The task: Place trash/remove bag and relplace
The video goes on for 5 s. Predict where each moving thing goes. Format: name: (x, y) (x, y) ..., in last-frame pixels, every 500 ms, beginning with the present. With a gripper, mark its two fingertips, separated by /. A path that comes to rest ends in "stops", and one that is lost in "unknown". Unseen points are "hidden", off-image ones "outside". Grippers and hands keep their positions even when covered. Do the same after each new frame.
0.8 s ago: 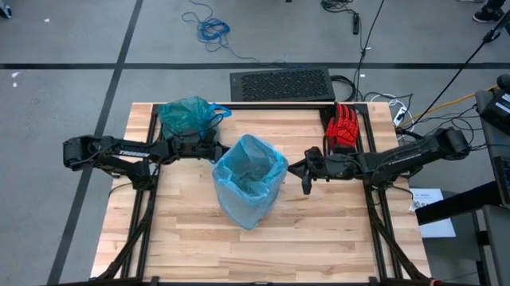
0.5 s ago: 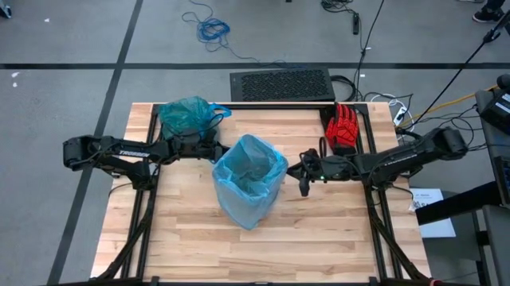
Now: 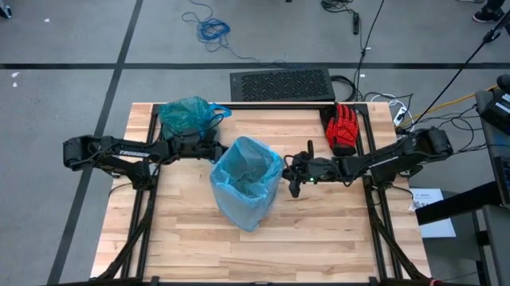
bin with blue liner: (246, 184) (246, 184) (246, 184) (245, 185) (245, 186) (249, 189) (263, 187) (261, 183) stops
robot's left gripper: (237, 152)/(237, 152) (237, 150)/(237, 150) (236, 152)/(236, 152) (235, 153)/(235, 153) (235, 155)/(235, 155) (222, 178)/(222, 178) (240, 186)/(240, 186) (234, 178)/(234, 178) (226, 158)/(226, 158) (208, 151)/(208, 151) (194, 150)/(194, 150)
robot's right gripper: (278, 173)/(278, 173) (283, 173)/(283, 173) (283, 170)/(283, 170) (276, 171)/(276, 171) (281, 167)/(281, 167) (293, 182)/(293, 182) (285, 178)/(285, 178) (293, 170)/(293, 170) (302, 158)/(302, 158) (302, 144)/(302, 144) (311, 152)/(311, 152)

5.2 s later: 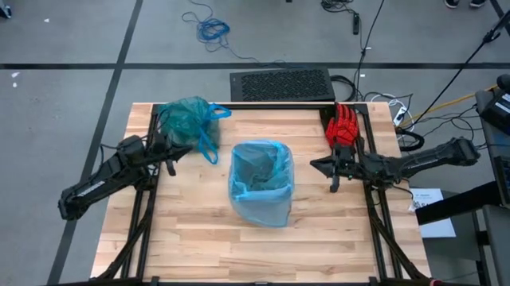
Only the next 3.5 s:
robot's right gripper: (310, 162)/(310, 162) (310, 162)/(310, 162) (321, 148)/(321, 148) (318, 157)/(318, 157) stops

